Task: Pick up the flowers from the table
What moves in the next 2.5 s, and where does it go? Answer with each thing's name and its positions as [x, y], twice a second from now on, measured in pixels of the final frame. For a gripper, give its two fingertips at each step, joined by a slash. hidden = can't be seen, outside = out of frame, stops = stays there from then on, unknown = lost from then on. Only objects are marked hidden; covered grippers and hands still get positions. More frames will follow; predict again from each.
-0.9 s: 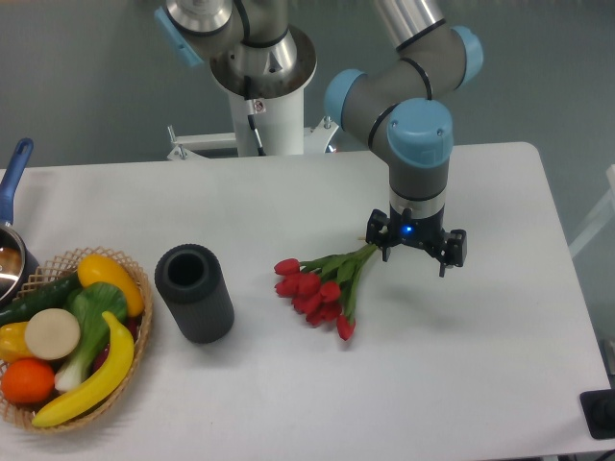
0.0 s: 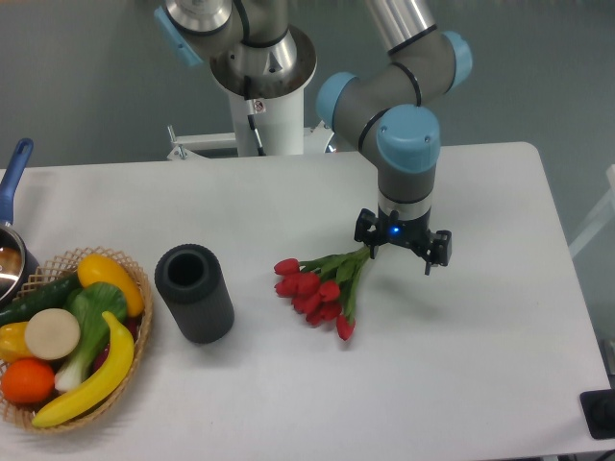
bouquet of red tulips: [336, 276] [336, 276] [334, 275] [337, 277] [348, 278] [380, 281]
black robot gripper: [372, 258]/[428, 275] [355, 257]/[406, 276] [339, 256]/[386, 279] [348, 262]/[372, 274] [363, 261]/[374, 266] [392, 253]/[404, 256]

